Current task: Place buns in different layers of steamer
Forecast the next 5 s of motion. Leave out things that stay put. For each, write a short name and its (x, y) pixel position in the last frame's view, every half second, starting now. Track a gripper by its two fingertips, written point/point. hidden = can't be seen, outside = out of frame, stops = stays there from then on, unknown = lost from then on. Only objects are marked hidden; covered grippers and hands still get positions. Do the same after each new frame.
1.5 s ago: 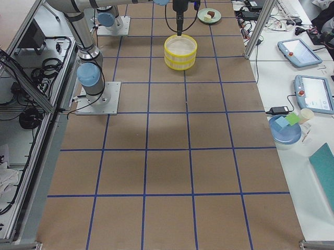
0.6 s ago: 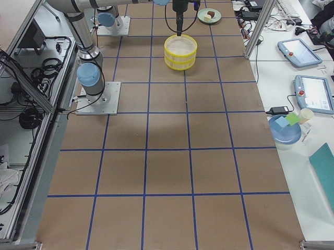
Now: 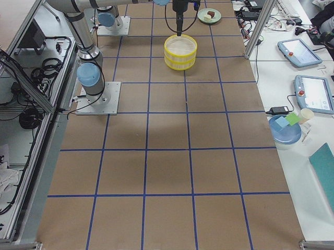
yellow steamer layer with white liner: (181, 49) (181, 49) (181, 49) (181, 49) (181, 49) (181, 49) (182, 48) (183, 47) (180, 42) (178, 38) (177, 40)
robot's left gripper: outside outside outside outside/(195, 5) (200, 4)/(199, 11) (204, 9)/(201, 15) (206, 13)/(204, 17) (208, 15)/(205, 19) (209, 16)/(206, 20) (207, 18)/(207, 19) (209, 13)/(209, 13)
robot's right gripper: (179, 27)/(179, 36) (179, 27)/(179, 36) (179, 28)/(179, 37) (182, 38)/(182, 47) (184, 50)/(185, 58) (184, 54)/(185, 62) (184, 56)/(184, 62) (183, 57)/(184, 58) (181, 50)/(181, 51) (179, 48)/(179, 49) (177, 51)/(177, 52)

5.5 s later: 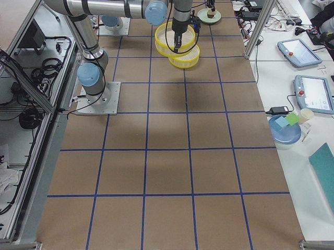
yellow steamer layer with white liner: (175, 40) (174, 40) (174, 40) (176, 41) (179, 43) (182, 44) (183, 45) stops
robot's left gripper: (212, 13)/(212, 13) (207, 27)/(207, 27) (196, 40)/(196, 41) (191, 42)/(190, 44) (192, 33)/(190, 39) (196, 22)/(194, 29) (200, 10)/(199, 17) (201, 1)/(200, 7) (203, 4)/(202, 9) (208, 9)/(206, 14) (209, 13)/(207, 17)
robot's right gripper: (176, 51)/(176, 52) (176, 51)/(176, 52) (175, 51)/(175, 52) (175, 51)/(175, 52) (175, 51)/(175, 52) (178, 53)/(178, 54) (187, 55)/(186, 56) (186, 53)/(186, 54) (184, 55)/(184, 55) stops

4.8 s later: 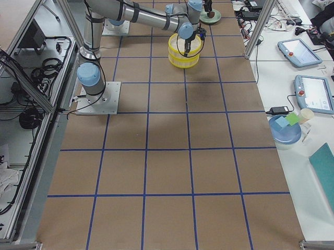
brown bun: (211, 14) (211, 14) (212, 10) (212, 7) (212, 5) (208, 10) (199, 22) (190, 35) (189, 38) (188, 42) (188, 45)
robot's left gripper: (209, 12)/(207, 16) (209, 15)/(208, 18) (209, 13)/(209, 14) (210, 7)/(210, 7) (210, 5)/(210, 6) (209, 12)/(209, 13) (200, 25)/(200, 26) (189, 36)/(189, 36) (189, 32)/(188, 36) (189, 21)/(189, 26) (187, 4)/(189, 10)
robot's right gripper: (185, 56)/(185, 56) (186, 56)/(186, 57) (187, 57)/(187, 57) (186, 53)/(186, 57) (182, 31)/(182, 40) (181, 22)/(180, 32) (175, 23)/(173, 32) (172, 25)/(170, 34) (178, 24)/(177, 33) stops

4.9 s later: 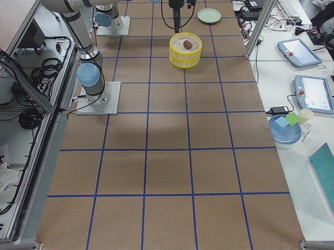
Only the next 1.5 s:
robot's left gripper: (188, 7)/(189, 13) outside outside outside

